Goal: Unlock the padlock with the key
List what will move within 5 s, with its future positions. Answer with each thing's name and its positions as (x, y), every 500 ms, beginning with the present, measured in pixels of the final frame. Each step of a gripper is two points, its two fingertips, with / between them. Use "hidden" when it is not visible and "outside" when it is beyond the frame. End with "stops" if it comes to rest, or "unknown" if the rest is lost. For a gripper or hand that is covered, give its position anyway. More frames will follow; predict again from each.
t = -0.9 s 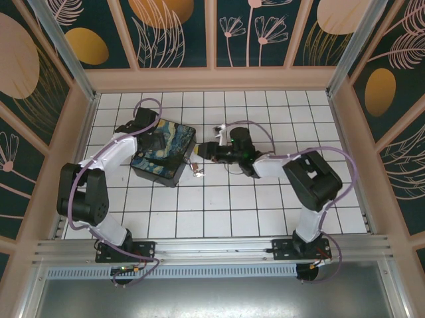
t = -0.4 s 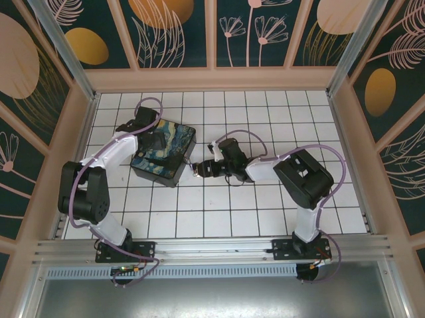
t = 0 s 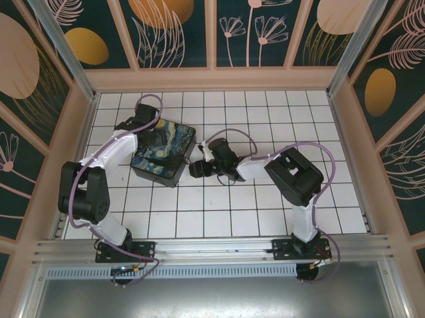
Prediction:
box with Starry Night lid: (164, 152) (164, 152) (164, 152) (167, 150) (172, 146) (179, 142) (180, 139) stops
metal padlock: (193, 165) (193, 165) (193, 164) (192, 161) (196, 155) (202, 150) (208, 141) (219, 139) (228, 148) (228, 160) (229, 172)
small keys on ring: hidden (198, 173) (198, 173) (196, 173) (197, 167) (201, 160) (206, 151) (218, 148) (228, 157) (228, 168) (228, 180)
robot's left gripper: (143, 142)/(160, 139) (143, 142)/(160, 140) (144, 143)/(161, 141) (147, 142)/(164, 139) (153, 139)/(169, 139) (161, 141)/(178, 143) (164, 137)/(180, 140) (164, 137)/(180, 139) (162, 134)/(182, 136) (204, 156)/(220, 162) (205, 163)/(227, 170)
robot's right gripper: (191, 170)/(200, 167) (190, 167)/(198, 164) (191, 167)/(196, 166) (192, 165)/(196, 166) (194, 158)/(197, 160) (201, 149)/(203, 153) (206, 140)/(207, 143) (218, 128)/(221, 130) (227, 157)/(233, 160) (245, 159)/(255, 164) (258, 149)/(277, 155)

